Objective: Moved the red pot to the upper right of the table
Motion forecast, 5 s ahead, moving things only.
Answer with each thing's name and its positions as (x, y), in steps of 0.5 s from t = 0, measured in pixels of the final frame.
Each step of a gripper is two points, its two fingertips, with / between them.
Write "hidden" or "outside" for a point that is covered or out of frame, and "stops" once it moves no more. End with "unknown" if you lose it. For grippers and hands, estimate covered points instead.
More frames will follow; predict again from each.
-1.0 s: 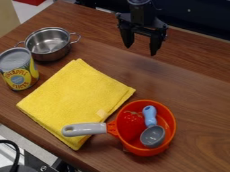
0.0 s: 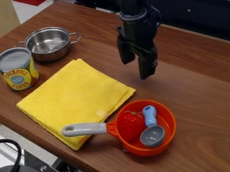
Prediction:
red pot with gray handle: (138, 128) (138, 128) (138, 128) (138, 128) (138, 128) (138, 128) (139, 129) (141, 127) (148, 125) (162, 107) (162, 79)
red toy strawberry: (131, 125) (131, 125) (131, 125) (131, 125) (131, 125) (131, 126) (131, 128) (133, 126) (141, 125) (157, 107) (158, 80)
gray scoop with blue handle: (152, 128) (152, 128) (152, 128) (152, 128) (152, 128) (151, 129) (151, 131) (154, 128) (161, 124) (176, 104) (172, 74)
black robot gripper: (125, 64)/(144, 79) (126, 74)/(141, 90) (126, 84)/(138, 101) (126, 88)/(138, 107) (127, 89)/(139, 108) (128, 90)/(141, 111) (129, 92)/(142, 116) (137, 107)/(141, 111) (139, 105)/(143, 108) (146, 89)/(150, 92) (141, 68)/(146, 71)

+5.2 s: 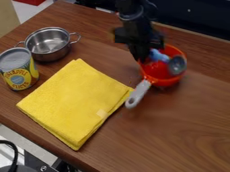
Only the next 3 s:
red pot with gray handle: (160, 69) (145, 52) (137, 49) (129, 45) (121, 42) stops
red toy strawberry: (157, 70) (143, 52) (136, 48) (130, 45) (123, 41) stops
gray scoop with blue handle: (169, 62) (150, 42) (141, 39) (133, 35) (124, 32) stops
black robot gripper: (138, 61)/(143, 62) (120, 52)/(126, 51) (109, 52)/(120, 48) (99, 52)/(115, 46) (89, 52)/(110, 43) (91, 42)/(115, 31) (99, 42)/(127, 33)

